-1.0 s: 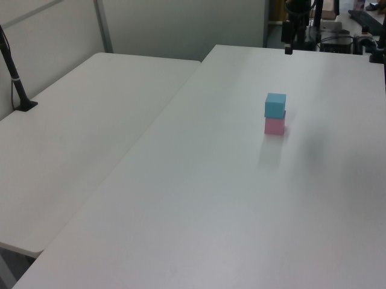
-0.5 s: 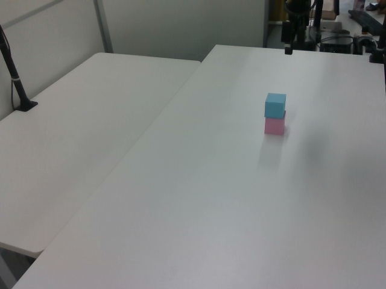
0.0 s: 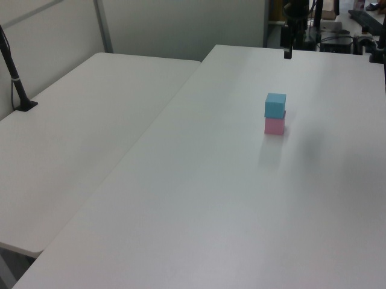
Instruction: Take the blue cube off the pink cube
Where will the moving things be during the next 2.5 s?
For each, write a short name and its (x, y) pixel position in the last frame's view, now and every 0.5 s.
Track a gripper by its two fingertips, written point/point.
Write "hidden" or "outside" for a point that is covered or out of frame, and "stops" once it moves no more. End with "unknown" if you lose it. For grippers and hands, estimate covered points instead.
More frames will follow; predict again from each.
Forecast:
blue cube: (275, 106) (275, 106) (275, 106) (268, 103) (249, 121) (233, 158)
gripper: (299, 48)/(288, 59) (281, 75)/(273, 88) (276, 102)/(271, 116) (271, 93)/(268, 101) (246, 125)/(242, 135) (234, 156)/(229, 169)

